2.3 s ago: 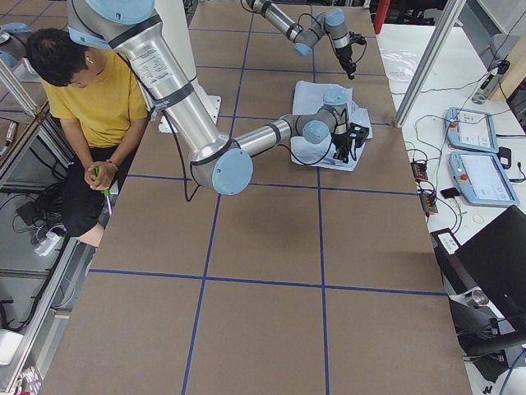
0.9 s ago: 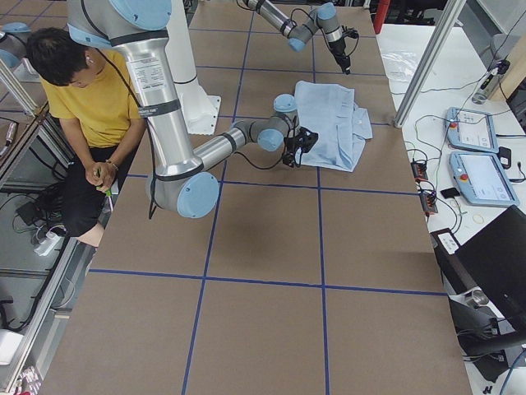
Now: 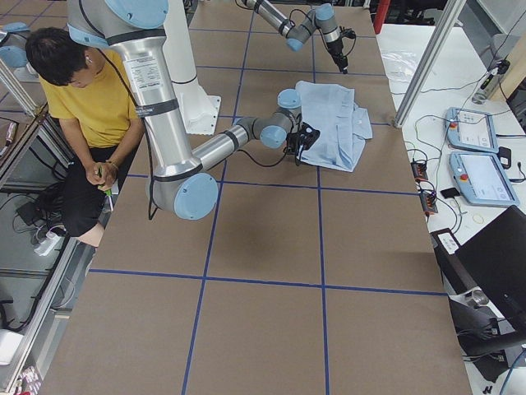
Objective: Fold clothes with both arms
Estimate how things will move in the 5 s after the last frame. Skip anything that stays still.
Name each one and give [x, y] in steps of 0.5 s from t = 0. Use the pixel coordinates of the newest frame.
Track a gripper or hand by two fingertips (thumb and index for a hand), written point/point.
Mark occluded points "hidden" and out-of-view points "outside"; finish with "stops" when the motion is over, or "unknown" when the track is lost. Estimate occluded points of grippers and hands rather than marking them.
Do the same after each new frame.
light blue shirt: [328, 126] [295, 133] [264, 139] [262, 139] [260, 139] [263, 139] [265, 139] [272, 134] [291, 116] [297, 113] [302, 111]
hand on the left: [98, 173]/[103, 182] [97, 172]/[101, 182] [97, 171]/[99, 182] [98, 173]/[101, 183] [100, 175]/[103, 185] [100, 176]/[103, 186] [101, 177]/[103, 188] [103, 179]/[106, 190] [110, 182]/[114, 194] stops
hand on the right: [96, 168]/[99, 187] [96, 168]/[100, 184] [96, 168]/[102, 181] [98, 168]/[103, 181] [99, 169]/[104, 182] [99, 169]/[103, 184] [99, 169]/[101, 187] [101, 169]/[102, 189] [108, 169]/[108, 187] stops
robot's left gripper: [342, 72]/[345, 74] [342, 71]/[345, 73] [334, 68]/[338, 69] [303, 77]/[308, 78] [277, 91]/[283, 93] [273, 96]/[279, 99] [276, 99]/[280, 101] [294, 91]/[295, 91] [331, 83]/[331, 83] [346, 82]/[347, 83] [341, 73]/[345, 74]
robot's right gripper: [296, 154]/[296, 154] [255, 145]/[255, 145] [198, 135]/[198, 135] [205, 128]/[199, 137] [261, 124]/[250, 140] [275, 125]/[263, 141] [276, 126]/[265, 142] [277, 127]/[265, 142] [277, 125]/[265, 141] [277, 117]/[267, 133] [267, 112]/[259, 127]

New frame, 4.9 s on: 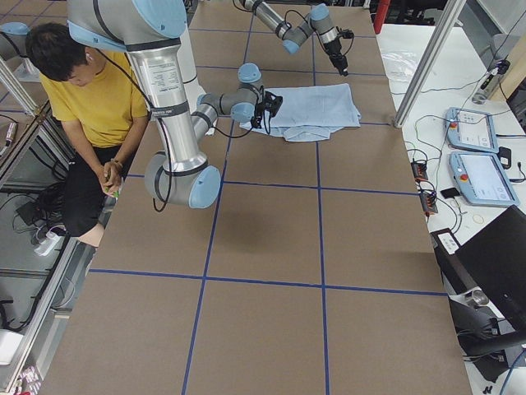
robot's left gripper: [342, 75]/[346, 76] [340, 70]/[344, 71] [339, 68]/[343, 69] [339, 68]/[342, 68] [338, 66]/[341, 66] [337, 64]/[340, 64] stops
robot's right gripper: [269, 112]/[260, 128] [262, 113]/[256, 128] [253, 115]/[254, 128] [249, 123]/[253, 133] [259, 129]/[265, 139] [262, 137]/[268, 148] [258, 129]/[262, 141] [262, 122]/[263, 134] [264, 112]/[253, 124] [259, 115]/[244, 124] [255, 120]/[240, 128]

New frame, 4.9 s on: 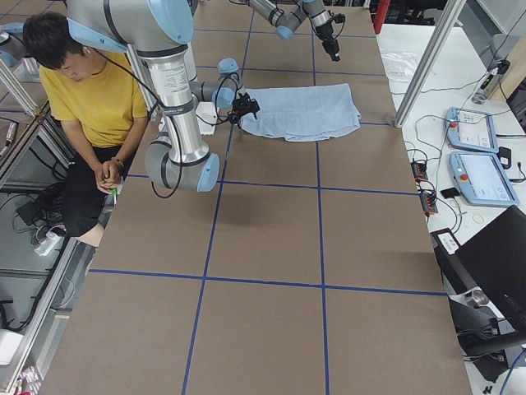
robot's left gripper: [334, 61]/[338, 62] [335, 61]/[338, 62] [335, 61]/[338, 61] [332, 58]/[335, 58] [293, 67]/[297, 66] [252, 84]/[258, 84] [240, 89]/[246, 90] [240, 91]/[245, 92] [241, 92]/[245, 93] [246, 92]/[246, 92] [242, 82]/[242, 82]
robot's right gripper: [255, 119]/[240, 128] [255, 122]/[241, 130] [250, 125]/[246, 127] [253, 123]/[253, 123] [253, 121]/[253, 121] [253, 122]/[253, 122] [253, 121]/[253, 121] [253, 121]/[253, 121] [253, 121]/[253, 121] [252, 119]/[252, 119] [237, 113]/[237, 113]

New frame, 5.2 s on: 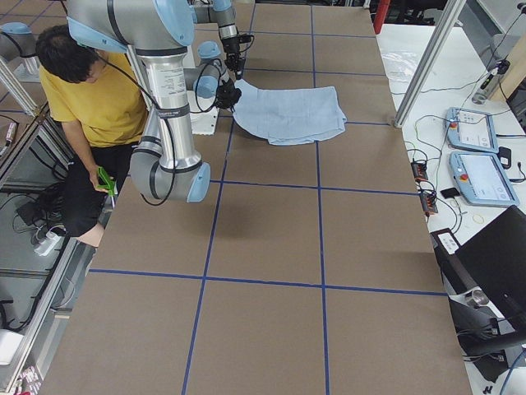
light blue shirt: [288, 114] [289, 115] [290, 117] [294, 117] [299, 117] [304, 116] stops
green-handled grabber tool: [108, 185] [101, 189] [94, 193] [93, 194] [98, 192] [101, 191] [102, 190] [103, 189] hidden hidden hidden
hand on the left: [102, 176]/[105, 190] [97, 178]/[96, 192] [91, 179]/[88, 194] [90, 178]/[85, 193] [92, 174]/[88, 190] [94, 171]/[90, 187] [94, 170]/[89, 184] [95, 169]/[89, 181] [94, 168]/[88, 180] [91, 168]/[86, 180] outside
hand on the right: outside outside [95, 179]/[99, 191] [95, 181]/[100, 193] [96, 184]/[103, 196] [97, 188]/[106, 198] [99, 188]/[107, 198] [101, 188]/[107, 198] outside outside outside
robot's left gripper: [237, 79]/[237, 79] [235, 68]/[235, 68] [267, 69]/[267, 69] [302, 76]/[302, 76] [326, 79]/[327, 79] [329, 80]/[335, 80] [329, 65]/[337, 68] [324, 35]/[323, 42] [321, 4]/[315, 11] outside outside
robot's right gripper: [230, 110]/[230, 110] [238, 103]/[237, 103] [278, 105]/[278, 105] [307, 109]/[307, 109] [328, 112]/[328, 112] [339, 111]/[331, 118] [353, 125]/[342, 139] [362, 165]/[356, 184] [363, 210]/[366, 235] [341, 239]/[347, 266] [338, 242]/[343, 270]

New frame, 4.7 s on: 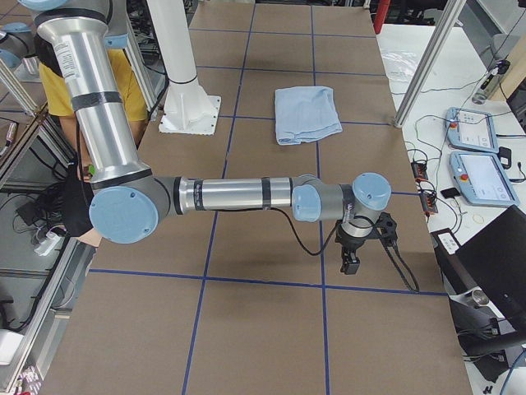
robot's right gripper: [338, 242]/[344, 270] [336, 242]/[342, 269] [321, 233]/[327, 260] [311, 231]/[317, 258] [305, 237]/[311, 263] [302, 235]/[309, 261] [305, 231]/[312, 256] [305, 229]/[313, 254] stops

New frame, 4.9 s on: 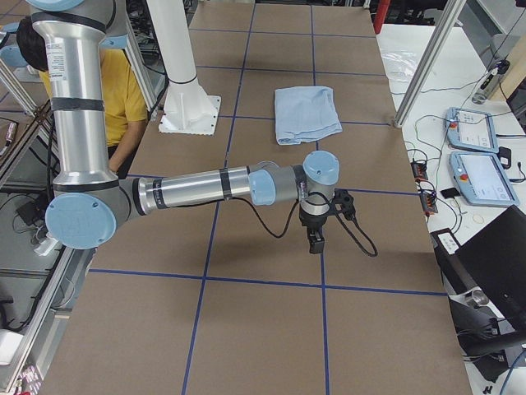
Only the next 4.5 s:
hand on the right: outside outside outside outside outside outside outside outside [105, 161]/[109, 170] [107, 149]/[111, 158]

